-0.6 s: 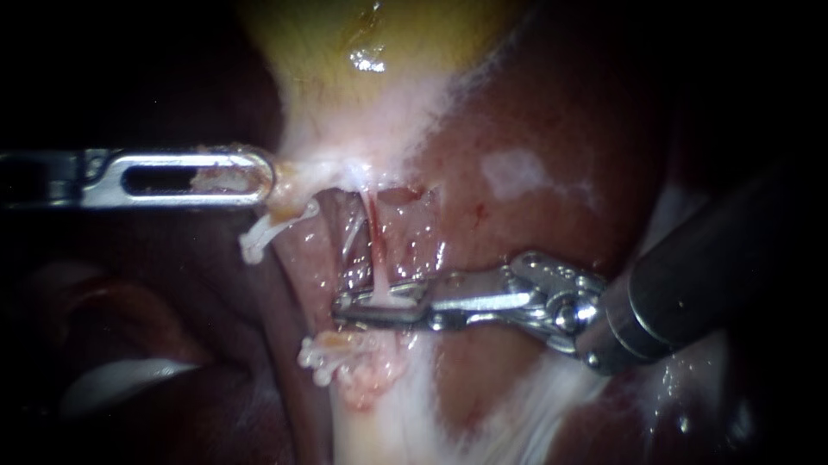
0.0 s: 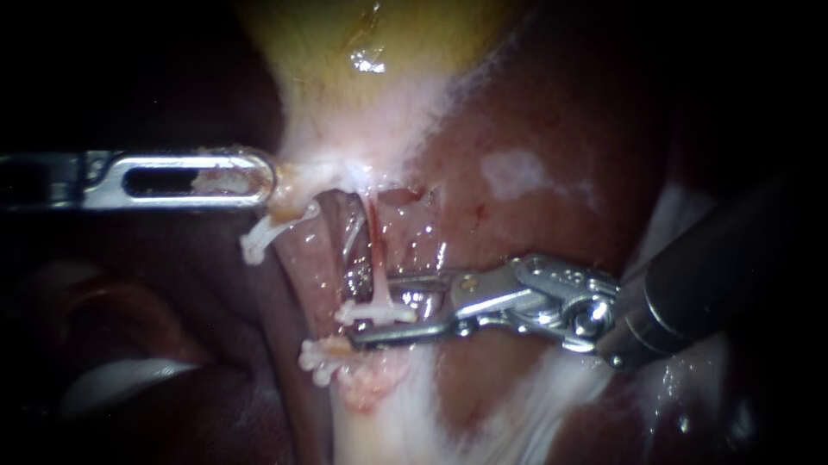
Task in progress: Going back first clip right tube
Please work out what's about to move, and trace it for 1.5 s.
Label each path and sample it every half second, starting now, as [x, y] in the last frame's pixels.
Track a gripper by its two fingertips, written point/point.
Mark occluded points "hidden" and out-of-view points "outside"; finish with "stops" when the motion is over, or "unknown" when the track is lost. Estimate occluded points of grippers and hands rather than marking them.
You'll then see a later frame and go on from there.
right gripper: [365, 283]/[352, 340] [409, 262]/[403, 333] [474, 233]/[476, 314] [497, 227]/[499, 310]

